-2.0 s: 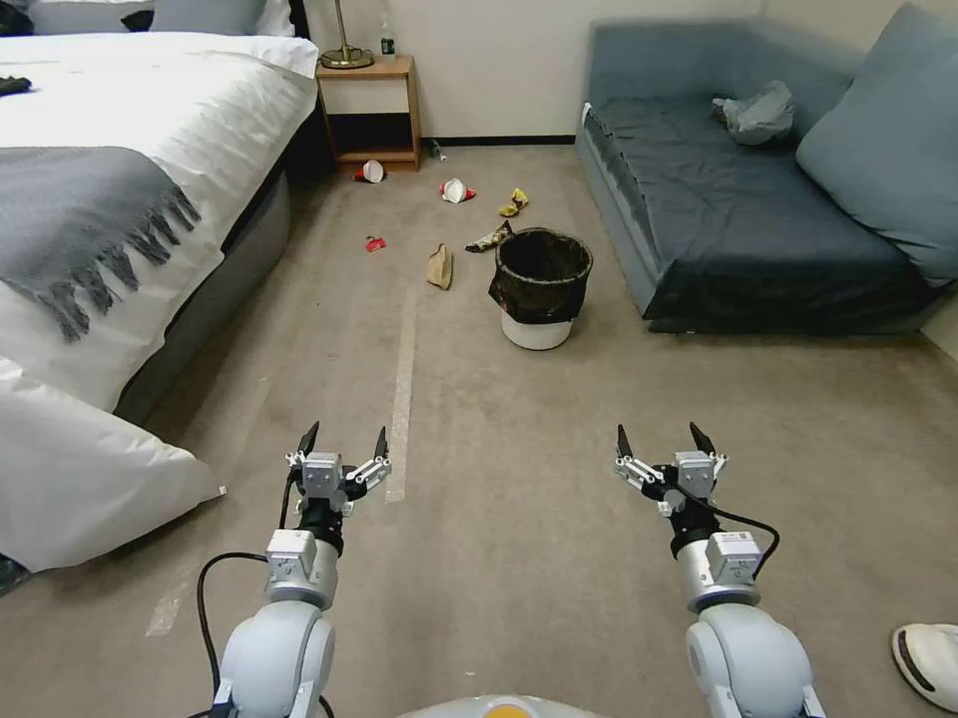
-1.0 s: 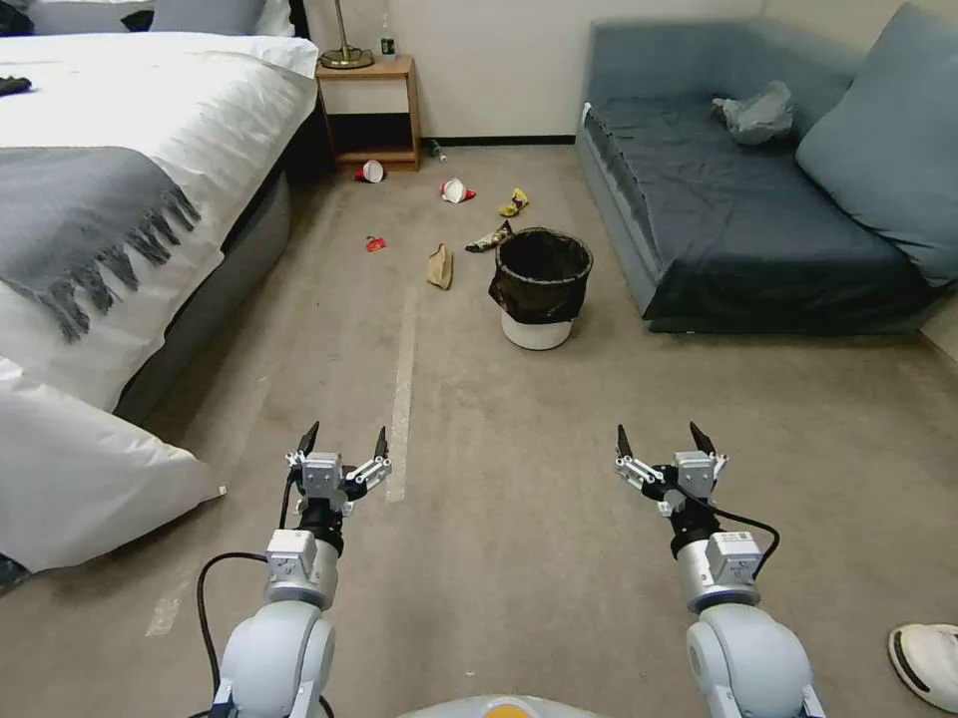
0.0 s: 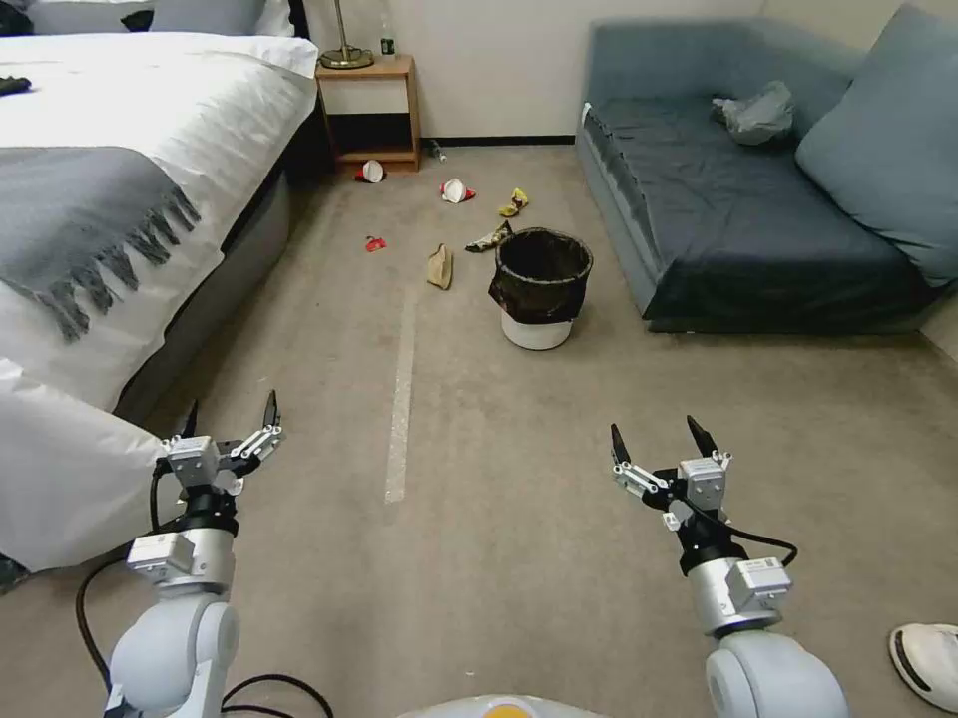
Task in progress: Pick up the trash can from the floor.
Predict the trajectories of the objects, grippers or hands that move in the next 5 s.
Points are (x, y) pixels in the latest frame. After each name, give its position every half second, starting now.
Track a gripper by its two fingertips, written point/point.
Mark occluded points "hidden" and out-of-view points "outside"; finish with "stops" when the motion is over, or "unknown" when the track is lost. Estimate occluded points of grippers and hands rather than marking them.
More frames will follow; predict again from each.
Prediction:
white trash can with black liner: (540, 289) (540, 289) (509, 288) (470, 287) (470, 287) (469, 289) (467, 297) (466, 311) (465, 325) (465, 338) (465, 352)

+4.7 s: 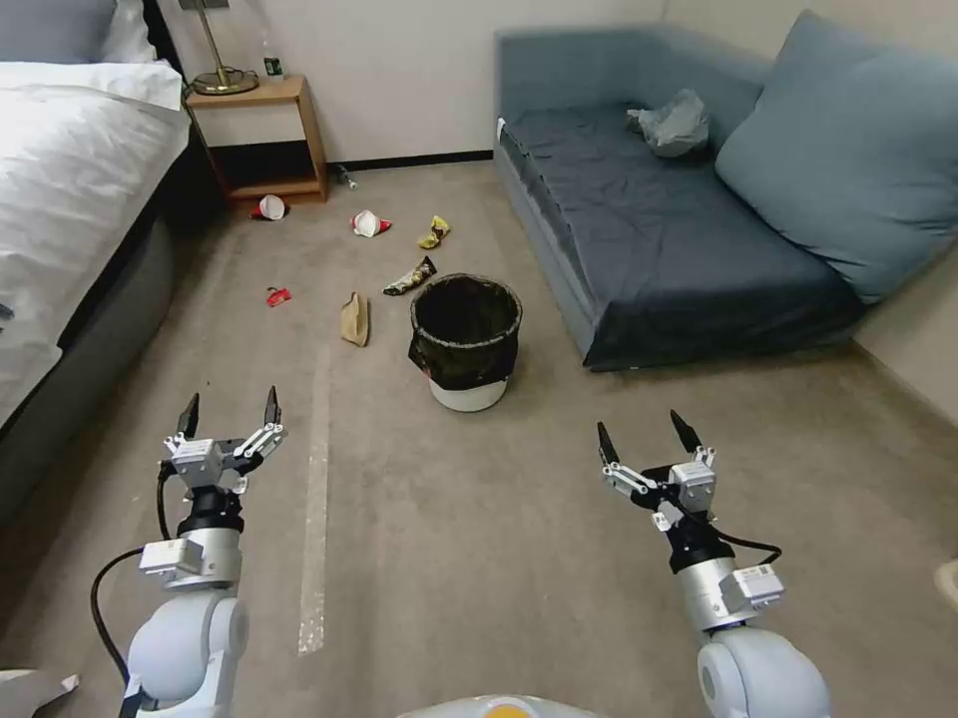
white trash can with black liner: (465, 343) (465, 358) (464, 379) (462, 403) (461, 423) (460, 426) (460, 429) (458, 432) (457, 433) (457, 436) (442, 439)
robot's left gripper: (195, 392)/(272, 383) (197, 389)/(274, 381) (201, 385)/(277, 377) (207, 383)/(283, 376) (259, 377)/(325, 375) (306, 390)/(360, 380) (358, 410)/(406, 391) (372, 426)/(418, 406) (395, 433)/(427, 418) (400, 430)/(409, 426) (378, 411)/(381, 410)

